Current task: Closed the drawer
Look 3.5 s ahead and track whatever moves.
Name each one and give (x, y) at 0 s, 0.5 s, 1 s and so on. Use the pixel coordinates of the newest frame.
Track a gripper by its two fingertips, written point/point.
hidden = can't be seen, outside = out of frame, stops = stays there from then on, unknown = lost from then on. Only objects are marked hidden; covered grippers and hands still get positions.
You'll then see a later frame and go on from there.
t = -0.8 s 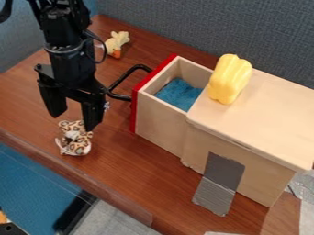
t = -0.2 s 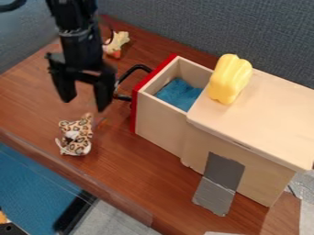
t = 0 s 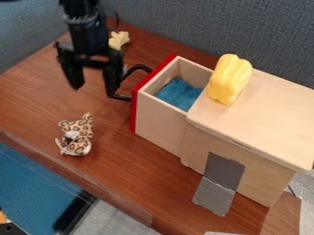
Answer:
wooden drawer with red front and black handle: (177, 103) (177, 103) (177, 103) (183, 108) (195, 115) (215, 125) (220, 127) (220, 128)
black robot gripper: (77, 88)/(110, 96) (92, 76)/(123, 78) (104, 85)/(130, 88) (115, 95)/(129, 96) (128, 103)/(136, 104) (147, 110)/(155, 111) (141, 99)/(162, 102) (131, 87)/(165, 92)

